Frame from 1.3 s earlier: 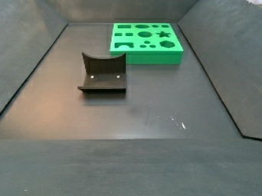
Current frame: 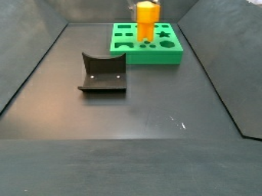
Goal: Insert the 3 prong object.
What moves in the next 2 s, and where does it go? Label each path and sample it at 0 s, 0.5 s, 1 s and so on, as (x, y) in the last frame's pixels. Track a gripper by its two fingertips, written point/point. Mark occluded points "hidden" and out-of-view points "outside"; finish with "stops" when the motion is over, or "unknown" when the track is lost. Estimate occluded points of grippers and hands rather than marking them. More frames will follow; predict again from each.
orange three-prong peg: (147, 20) (149, 23) (151, 27) (149, 34) (149, 41)
robot gripper: (134, 19)/(158, 17) (137, 23)/(159, 21) (139, 26)/(160, 25) (138, 32)/(159, 30) (138, 40)/(158, 38)

